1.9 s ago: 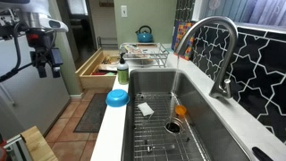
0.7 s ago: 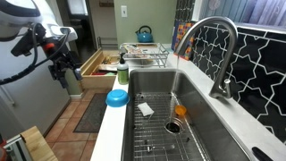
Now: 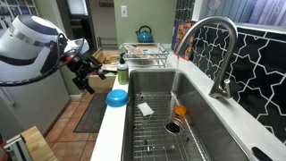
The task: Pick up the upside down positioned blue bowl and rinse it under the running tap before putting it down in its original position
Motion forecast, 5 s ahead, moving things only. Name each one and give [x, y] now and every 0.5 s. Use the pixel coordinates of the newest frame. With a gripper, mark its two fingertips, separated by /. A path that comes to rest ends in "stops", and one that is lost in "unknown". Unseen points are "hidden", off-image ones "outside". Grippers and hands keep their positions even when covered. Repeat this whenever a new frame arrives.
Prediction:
blue bowl: [118, 98] [118, 98] [118, 98] [118, 98] [118, 97] [118, 97] [118, 94] [118, 90] [126, 87] [141, 88] [144, 88]
gripper: [105, 79]/[94, 92] [105, 82]/[94, 95] [109, 88]/[100, 98] [114, 92]/[105, 102] [115, 92]/[109, 99] [115, 92]/[109, 98] [113, 89]/[109, 95] [113, 82]/[110, 89] [119, 79]/[116, 88] [135, 81]/[132, 90] [135, 81]/[132, 89]

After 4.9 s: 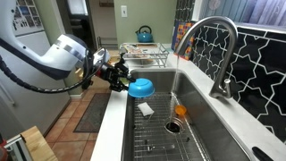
blue bowl: [142, 88] [149, 88] [157, 89] [161, 87] [165, 86] [167, 86] [168, 86] [169, 85] [168, 86] [167, 86] [160, 88]
gripper: [135, 81]/[132, 89] [141, 78]/[138, 87] [152, 81]/[148, 89] [158, 80]/[153, 87] [161, 78]/[156, 86] [163, 81]/[158, 88] [164, 80]/[159, 88] [165, 79]/[160, 87] [164, 80]/[159, 88] [163, 80]/[158, 88] [157, 82]/[151, 89]

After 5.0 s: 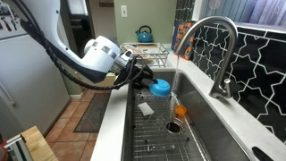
blue bowl: [160, 88] [151, 93] [144, 96] [139, 96] [135, 96] [131, 97] [130, 95] [125, 92] [121, 89] [116, 92] [114, 93]
gripper: [157, 82]/[151, 89] [145, 88]/[139, 94] [143, 88]/[138, 93] [138, 88]/[132, 93] [134, 87]/[127, 90] [132, 91]/[124, 92] [132, 89]/[122, 90] [127, 86]/[117, 88] [121, 80]/[113, 84] [115, 84]/[108, 88] [112, 86]/[107, 90]

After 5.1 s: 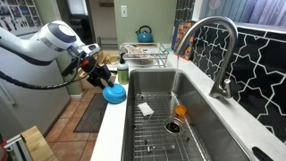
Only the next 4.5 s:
gripper: [112, 86]/[106, 90] [113, 85]/[107, 89] [113, 84]/[107, 89] [113, 88]/[106, 92] [113, 84]/[103, 89] [111, 78]/[100, 80] [105, 68]/[96, 67] [107, 60]/[103, 57] [107, 59]/[105, 55] [107, 59]/[106, 54]

